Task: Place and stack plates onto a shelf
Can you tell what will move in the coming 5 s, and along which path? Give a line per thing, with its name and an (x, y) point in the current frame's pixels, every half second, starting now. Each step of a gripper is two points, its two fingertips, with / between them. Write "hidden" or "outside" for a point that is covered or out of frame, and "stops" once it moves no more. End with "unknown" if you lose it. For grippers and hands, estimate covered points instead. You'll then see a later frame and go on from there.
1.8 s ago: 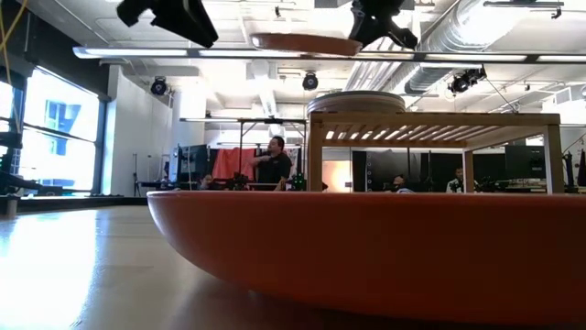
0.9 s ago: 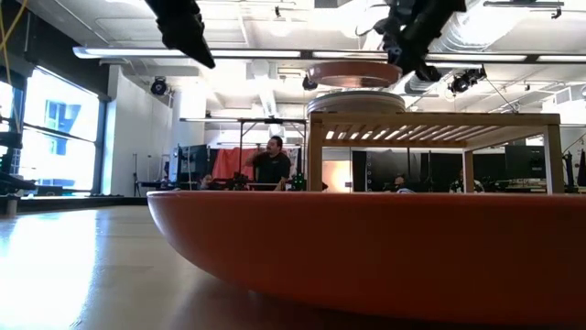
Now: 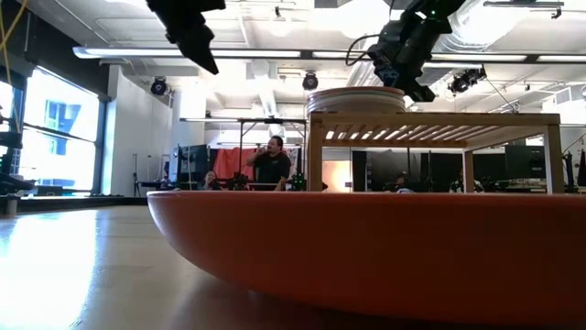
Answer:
robot's left gripper: (215, 69)/(217, 72) (216, 68)/(219, 72) (217, 67)/(220, 71) (217, 67)/(220, 71) (221, 70)/(225, 72) (215, 79)/(219, 79) (196, 93)/(199, 91) (169, 119)/(171, 116) (144, 140)/(146, 138) stops
robot's right gripper: (382, 108)/(382, 108) (382, 108)/(382, 108) (377, 105)/(381, 109) (374, 88)/(379, 94) (380, 74)/(384, 80) (384, 56)/(390, 63) (400, 28)/(410, 35) (474, 50)/(487, 55) (529, 110)/(543, 111) (547, 171)/(559, 169) (548, 196)/(559, 194)

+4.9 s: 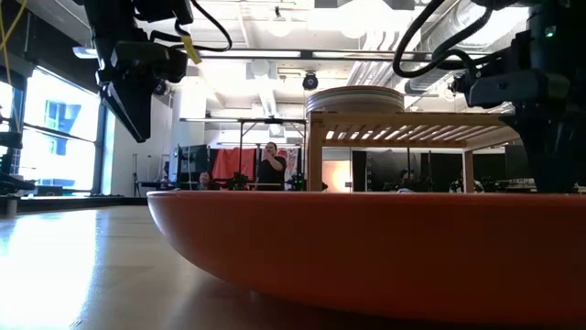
dark green deep plate: hidden hidden hidden hidden hidden (551, 162) (542, 135) (526, 90) (506, 52) (473, 43) (451, 39)
robot's right gripper: (548, 196)/(559, 195) (549, 195)/(561, 193) (532, 192)/(542, 190) (537, 214)/(548, 212) (556, 219)/(557, 218) (545, 174)/(545, 174) (510, 118)/(510, 118) (489, 59)/(489, 59) outside outside outside

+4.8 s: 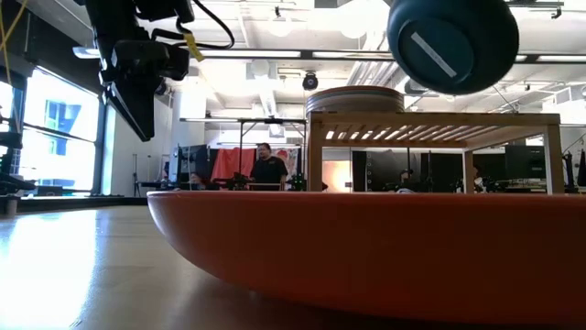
dark green deep plate: (453, 39) (447, 39) (460, 74) (464, 94) (461, 98) (462, 103) stops
robot's left gripper: (149, 140)/(151, 138) (149, 140)/(151, 138) (153, 144)/(158, 141) (171, 142)/(178, 139) (196, 134)/(203, 130) (196, 134)/(203, 130) (196, 134)/(203, 130) (196, 134)/(203, 130) (198, 132)/(205, 126) (194, 123)/(202, 114) (222, 107)/(232, 96)
robot's right gripper: outside (423, 5)/(423, 5) (438, 62)/(438, 62) (451, 86)/(451, 86) (447, 92)/(447, 92) (447, 99)/(447, 99) (447, 99)/(447, 99) (434, 76)/(434, 76) (422, 53)/(422, 53) (422, 40)/(422, 40) (433, 15)/(433, 15)

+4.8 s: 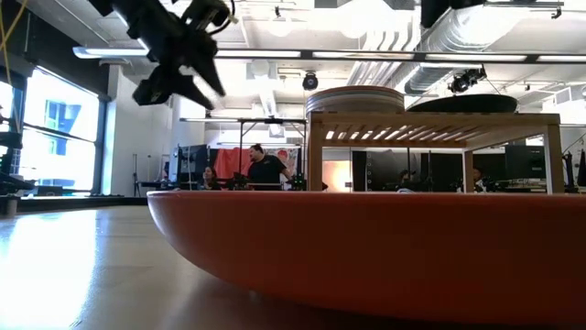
blue plate: hidden hidden hidden hidden hidden (341, 201) (337, 183) (322, 100) (297, 43) (288, 41) (285, 50)
large orange plate: (403, 255) (403, 255) (403, 255) (403, 255) (403, 255) (401, 256) (388, 259) stops
robot's left gripper: (212, 110)/(221, 99) (239, 124)/(249, 113) (254, 177)/(266, 168) (258, 203)/(270, 194) (261, 215)/(274, 208) (268, 210)/(269, 209) (271, 199)/(271, 199) (264, 141)/(265, 141) (253, 76)/(253, 76) (233, 95)/(233, 95) (235, 93)/(235, 93)
robot's right gripper: (426, 27)/(426, 27) (440, 3)/(440, 3) (439, 3)/(439, 3) (439, 3)/(439, 3) (440, 3)/(440, 3) (439, 3)/(440, 3) (438, 3)/(438, 3) outside (409, 4)/(413, 12) (374, 35)/(386, 47) (353, 45)/(367, 57)

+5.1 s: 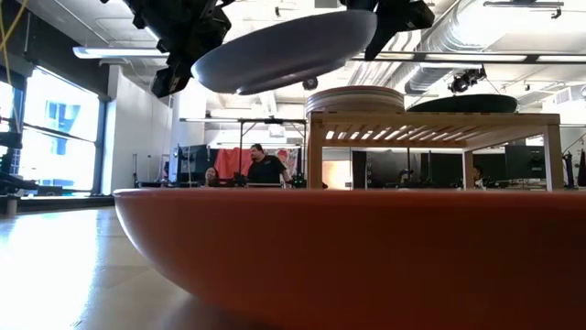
blue plate: (284, 52) (290, 56) (292, 60) (329, 65) (367, 61) (397, 50) (421, 49) (437, 56) (451, 62) (457, 87) (458, 99)
robot's left gripper: (237, 90)/(237, 90) (239, 89)/(239, 87) (240, 86)/(242, 84) (248, 76)/(253, 65) (254, 63)/(258, 50) (255, 73)/(259, 62) (255, 85)/(260, 77) (252, 94)/(256, 87) (250, 98)/(253, 93) (247, 101)/(249, 97) (245, 103)/(247, 99)
robot's right gripper: (353, 49)/(367, 60) (357, 56)/(358, 57) (356, 56)/(357, 56) (366, 57)/(366, 57) (422, 55)/(422, 55) (428, 30)/(428, 30) (451, 38)/(451, 38) (468, 44)/(468, 44) (501, 48)/(501, 48) (502, 80)/(502, 80) (504, 93)/(504, 93)

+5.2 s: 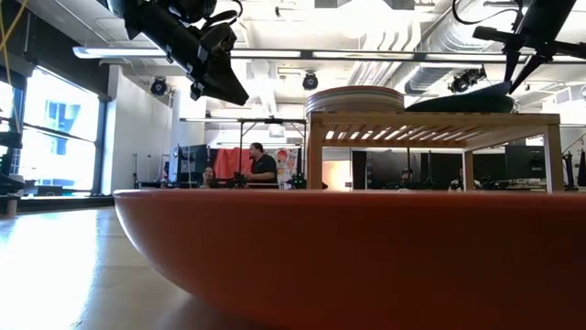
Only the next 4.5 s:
robot's left gripper: (245, 103)/(247, 99) (245, 103)/(247, 99) (243, 105)/(246, 101) (229, 118)/(231, 115) (226, 120)/(228, 117) (226, 120)/(228, 117) (225, 121)/(228, 117) (210, 128)/(215, 123) (209, 122)/(215, 116) (209, 119)/(214, 112)
robot's right gripper: (505, 92)/(507, 93) (497, 84)/(511, 88) (493, 69)/(506, 75) (456, 26)/(465, 37) outside outside outside outside outside outside

